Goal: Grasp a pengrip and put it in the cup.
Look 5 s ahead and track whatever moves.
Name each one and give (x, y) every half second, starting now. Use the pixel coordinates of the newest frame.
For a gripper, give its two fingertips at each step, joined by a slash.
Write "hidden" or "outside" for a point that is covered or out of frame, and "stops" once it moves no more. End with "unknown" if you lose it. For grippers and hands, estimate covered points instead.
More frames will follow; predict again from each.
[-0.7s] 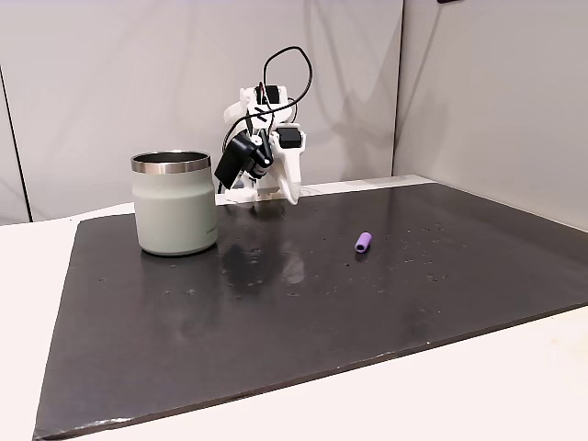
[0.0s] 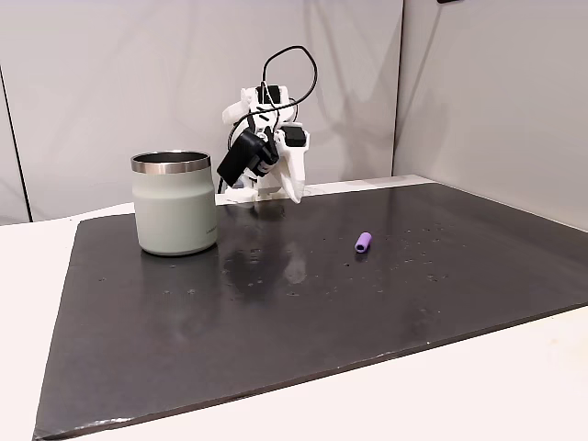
purple pen grip: (363, 243) (363, 243) (363, 243) (363, 243) (361, 240) (355, 235) (349, 229) (315, 206) (240, 157) (164, 108) hidden
white robot gripper: (296, 202)/(299, 202) (309, 185)/(312, 184) (323, 184)/(330, 182) (338, 205)/(355, 201) (346, 218)/(368, 213) (344, 222)/(361, 219) (342, 226)/(354, 224) (310, 209)/(319, 207) (233, 158)/(240, 157) (156, 107)/(162, 107) (154, 121)/(167, 114)

